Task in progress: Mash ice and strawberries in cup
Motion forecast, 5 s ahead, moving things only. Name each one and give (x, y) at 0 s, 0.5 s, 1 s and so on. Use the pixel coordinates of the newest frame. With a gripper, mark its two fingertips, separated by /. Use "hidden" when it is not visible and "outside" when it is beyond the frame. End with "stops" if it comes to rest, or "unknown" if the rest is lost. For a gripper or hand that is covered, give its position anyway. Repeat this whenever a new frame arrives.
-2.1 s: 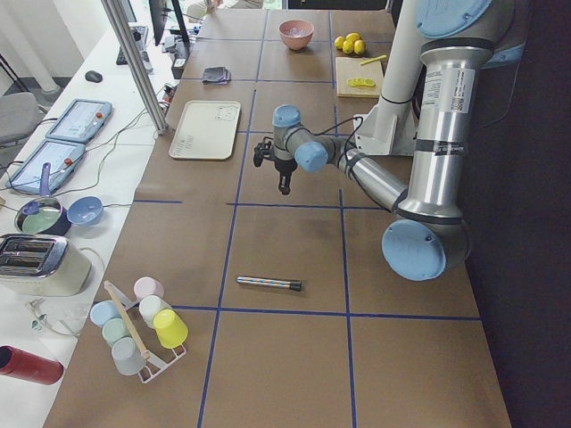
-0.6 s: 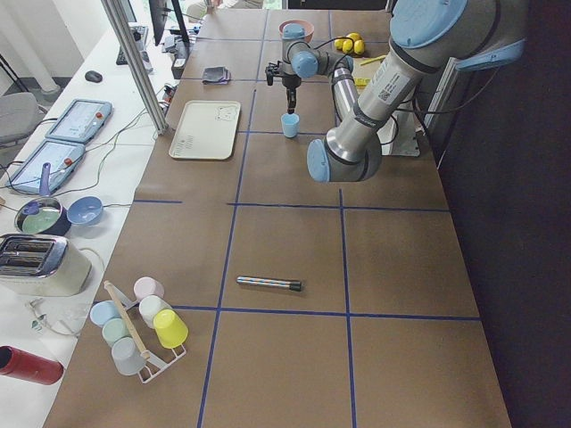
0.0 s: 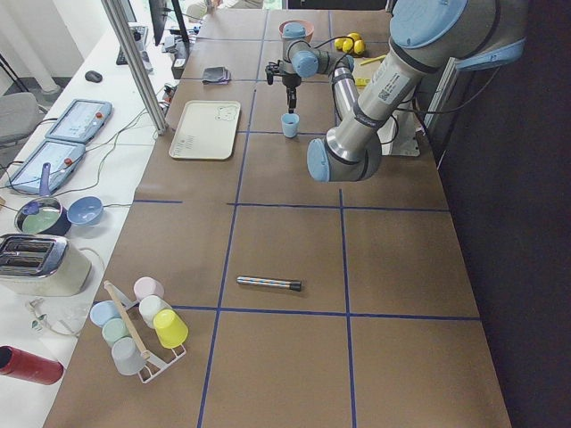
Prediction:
steel muddler with black tip: (269, 283) (269, 283) (269, 283) (269, 283) (269, 283) (269, 283) (269, 283) (269, 283) (269, 283) (267, 278) (260, 261)
robot's left gripper: (291, 115)/(290, 103) (280, 141)/(282, 127) (252, 196)/(261, 179) (231, 257)/(244, 233) (237, 299)/(248, 272) (242, 294)/(249, 268) (251, 287)/(257, 262) (255, 289)/(261, 265) (256, 293)/(262, 268) (258, 286)/(260, 276) (248, 262)/(250, 254)

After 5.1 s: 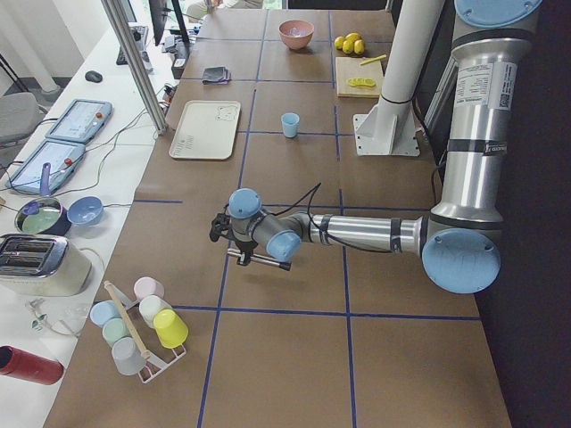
steel muddler with black tip: (259, 259) (236, 215) hidden hidden (272, 103) (276, 102) (281, 100) (285, 100) (288, 101) (285, 94) (279, 79)
robot's left gripper: (245, 256)/(248, 249) (224, 208)/(230, 203) (223, 166)/(230, 162) (230, 128)/(237, 126) (264, 98)/(270, 95) (273, 88)/(279, 85) (278, 90)/(284, 87) (278, 98)/(284, 95) (284, 96)/(289, 93) (279, 75)/(285, 73) (270, 73)/(275, 70)

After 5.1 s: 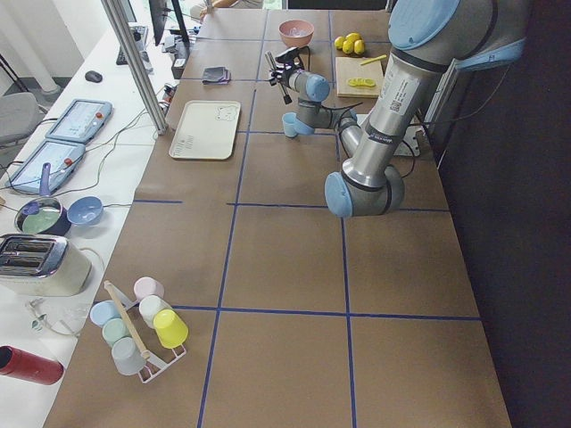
steel muddler with black tip: (278, 78) (270, 101) (263, 146) (257, 195) (256, 228) (258, 253) (260, 277) (261, 289) stops
robot's left gripper: (268, 75)/(274, 73) (257, 106)/(262, 103) (242, 150)/(246, 147) (239, 204)/(241, 199) (248, 251)/(250, 245) (248, 284)/(250, 277) (248, 293)/(251, 280) (251, 288)/(257, 264) (240, 305)/(250, 276) (253, 314)/(261, 281) (255, 309)/(262, 276)

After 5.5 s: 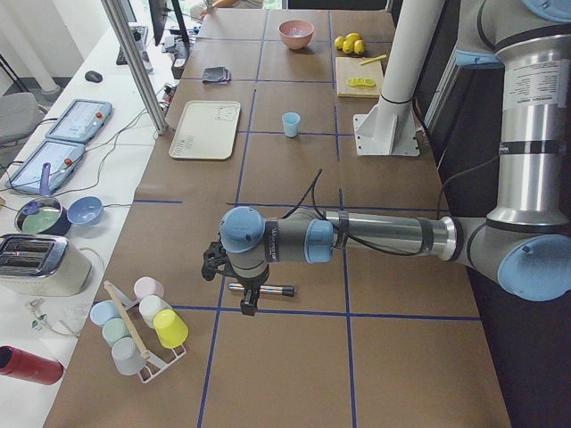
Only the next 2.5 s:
robot's left gripper: (254, 309)/(262, 277) (260, 313)/(267, 280) (264, 316)/(271, 284) (272, 321)/(277, 288) stops

